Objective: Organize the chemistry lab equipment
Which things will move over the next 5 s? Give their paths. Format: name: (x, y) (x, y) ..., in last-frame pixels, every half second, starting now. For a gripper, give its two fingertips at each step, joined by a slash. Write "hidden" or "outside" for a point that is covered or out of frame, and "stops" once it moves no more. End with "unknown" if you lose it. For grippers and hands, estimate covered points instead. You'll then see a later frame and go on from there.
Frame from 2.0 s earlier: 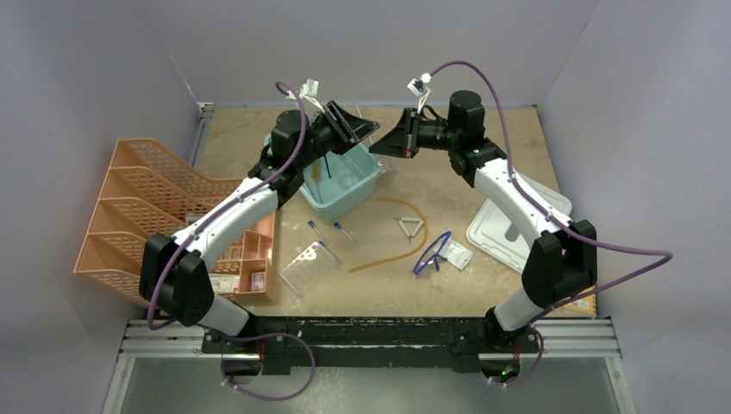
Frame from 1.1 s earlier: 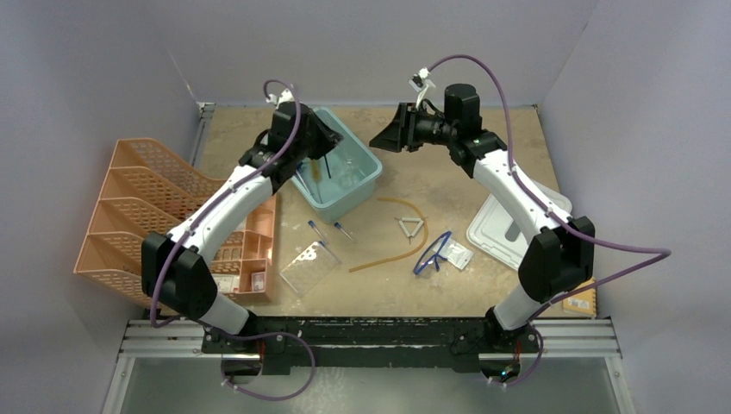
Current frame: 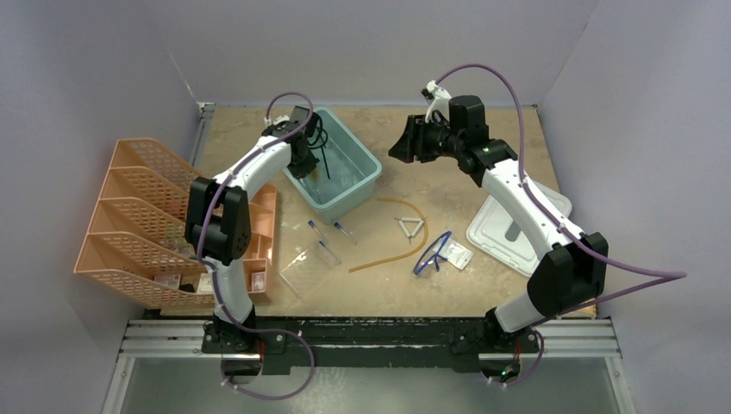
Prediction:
white clay triangle: (410, 226) (410, 226) (410, 226) (410, 226) (410, 226) (408, 212) (396, 189) (377, 168) (359, 172) (332, 175) (325, 184)
robot's left gripper: (304, 175)/(308, 173) (302, 173)/(306, 171) (310, 140)/(322, 135) (310, 141)/(325, 135) (304, 139)/(319, 132) (313, 136)/(328, 130) (352, 146)/(366, 143) (379, 167)/(382, 167) (359, 167)/(361, 167) (338, 163)/(340, 163) (319, 172)/(322, 171)
robot's right gripper: (391, 152)/(403, 149) (394, 154)/(408, 152) (419, 196)/(434, 196) (412, 222)/(421, 223) (415, 225)/(422, 227) (416, 218)/(416, 218) (404, 171)/(404, 171) (385, 160)/(385, 160) (387, 156)/(400, 151) (395, 153)/(410, 149) (395, 158)/(410, 155)

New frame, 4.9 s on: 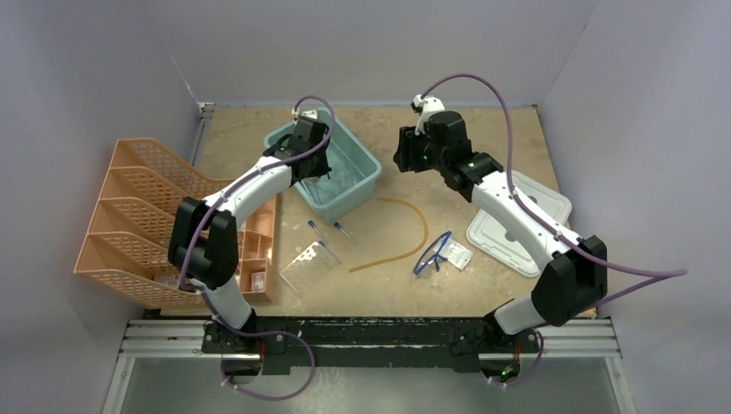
amber rubber tubing: (399, 236) (399, 236) (399, 236) (399, 236) (403, 217) (411, 180) (395, 86) (357, 111) (322, 135) (318, 150) (315, 161)
robot's left gripper: (321, 169)/(324, 168) (314, 176)/(322, 176) (322, 158)/(334, 156) (324, 144)/(338, 141) (322, 147)/(337, 143) (308, 142)/(323, 137) (269, 130)/(285, 120) (234, 128)/(249, 115) (235, 131)/(250, 119) (240, 136)/(255, 125) (242, 137)/(256, 125)
robot's right gripper: (395, 157)/(410, 154) (395, 158)/(410, 155) (403, 174)/(418, 172) (421, 228)/(430, 228) (424, 231)/(425, 231) (425, 193)/(425, 193) (409, 87)/(409, 87) (361, 75)/(361, 75) (337, 121)/(337, 121) (329, 145)/(329, 145) (335, 146)/(335, 146)

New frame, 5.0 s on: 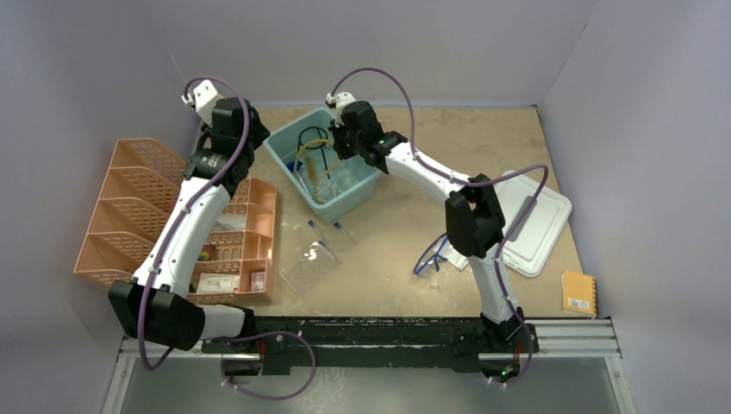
blue safety glasses: (433, 255) (433, 255) (433, 255) (433, 255) (433, 255) (433, 255) (429, 248) (397, 189) (328, 170) (320, 171) (316, 178)
robot's left gripper: (242, 137)/(256, 125) (243, 137)/(257, 125) (281, 136)/(296, 128) (383, 185)/(402, 192) (424, 243)/(438, 255) (435, 258)/(442, 264) (437, 257)/(438, 258) (412, 191)/(413, 192) (330, 149)/(332, 148) (324, 160)/(325, 159) (320, 167)/(323, 164)
robot's right gripper: (335, 147)/(335, 147) (334, 138)/(342, 135) (350, 125)/(366, 122) (445, 163)/(460, 170) (470, 203)/(482, 213) (471, 206)/(482, 215) (473, 203)/(484, 213) (471, 198)/(482, 208) (466, 189)/(476, 198) (461, 186)/(471, 194) (461, 184)/(471, 192)

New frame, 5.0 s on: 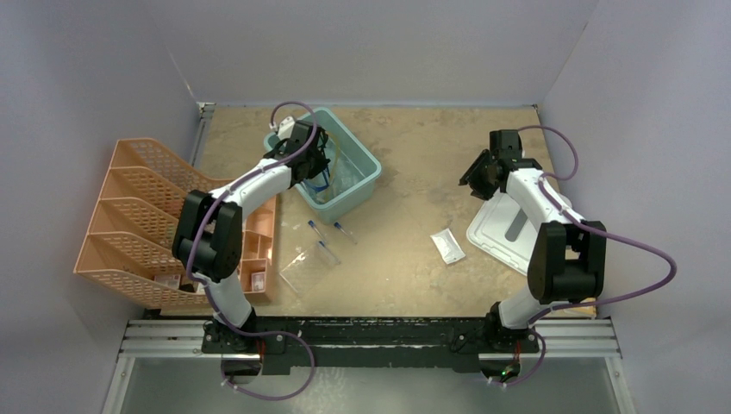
blue safety glasses: (316, 178) (316, 176) (316, 174) (316, 174) (316, 174) (319, 167) (319, 167) (319, 167) (319, 167) stops
clear plastic funnel: (449, 204) (449, 204) (449, 204) (445, 193) (423, 176) (365, 124) (316, 177) (314, 182) stops
robot's left gripper: (321, 166)/(323, 164) (311, 170)/(320, 165) (307, 146)/(321, 138) (324, 149)/(341, 143) (320, 147)/(338, 141) (288, 145)/(304, 137) (259, 149)/(274, 139) (258, 153)/(273, 144) (254, 153)/(269, 144) (261, 151)/(278, 141) (303, 135)/(320, 129)
robot's right gripper: (461, 184)/(471, 192) (462, 174)/(474, 182) (441, 178)/(458, 183) (438, 179)/(443, 180) (432, 167)/(432, 167) (377, 114)/(377, 114) (318, 157)/(318, 157) (316, 162)/(316, 162) (305, 168)/(314, 163) (328, 141)/(341, 136) (413, 180)/(437, 179)

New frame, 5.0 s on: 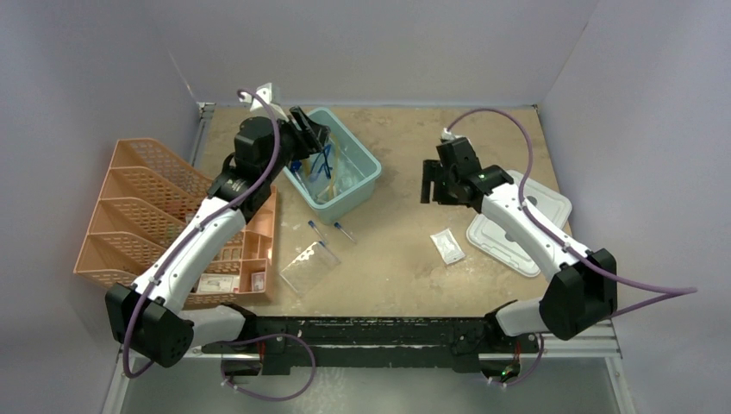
small white packet: (448, 246) (448, 246) (445, 235) (441, 218) (423, 182) (392, 128) (321, 140) (316, 166) (312, 169) (307, 171) (316, 165)
robot's left gripper: (311, 133)/(328, 128) (333, 140)/(350, 137) (328, 141)/(346, 137) (324, 141)/(342, 138) (335, 141)/(352, 138) (301, 149)/(317, 139) (258, 162)/(274, 149) (258, 167)/(275, 154) (270, 177)/(288, 165) (287, 180)/(301, 172) (304, 171)/(315, 165)
robot's right gripper: (423, 196)/(449, 197) (446, 251)/(469, 257) (451, 253)/(458, 256) (450, 232)/(450, 232) (440, 170)/(440, 170) (403, 126)/(403, 126) (328, 141)/(328, 141) (325, 159)/(325, 159) (318, 156)/(323, 154) (335, 145)/(343, 142) (368, 180)/(376, 176)

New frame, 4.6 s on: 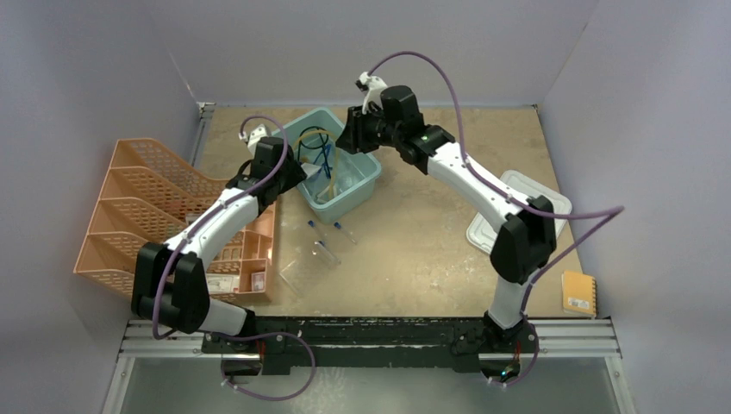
thin clear glass rod: (316, 186) (328, 177) (339, 168) (348, 160) (348, 160) (348, 160) (348, 160) (348, 160) hidden hidden hidden
white clay triangle: (326, 189) (336, 180) (347, 171) (356, 164) stops
amber rubber tubing: (321, 161) (332, 152) (344, 143) (353, 135) stops
blue safety glasses: (321, 159) (331, 150) (341, 142) (349, 135) stops
clear plastic funnel: (316, 183) (327, 174) (338, 165) (347, 158) (347, 158) (347, 158) (347, 158) (347, 158) hidden hidden hidden
small white packet: (307, 172) (318, 163) (329, 155) (338, 149) stops
teal plastic bin: (324, 165) (335, 156) (346, 148) (355, 141) stops
blue-capped test tube: (345, 233) (345, 233) (345, 233) (345, 233) hidden hidden hidden (353, 137) stops
robot's left gripper: (288, 180)/(302, 172) (305, 170)/(316, 164) (325, 153)/(335, 146) (288, 134)/(308, 121) (247, 163)/(268, 149) (243, 179)/(264, 164) (268, 197)/(288, 186) (294, 172)/(311, 164) (356, 155)/(367, 154) (363, 143)/(366, 143) (359, 151)/(362, 153)
robot's right gripper: (336, 144)/(345, 141) (369, 184)/(378, 179) (374, 221)/(385, 213) (351, 240)/(362, 231) (338, 231)/(346, 225) (339, 232)/(342, 230) (336, 225)/(336, 225) (338, 152)/(338, 152) (354, 121)/(354, 121) (353, 124)/(354, 124) (357, 128)/(373, 124)

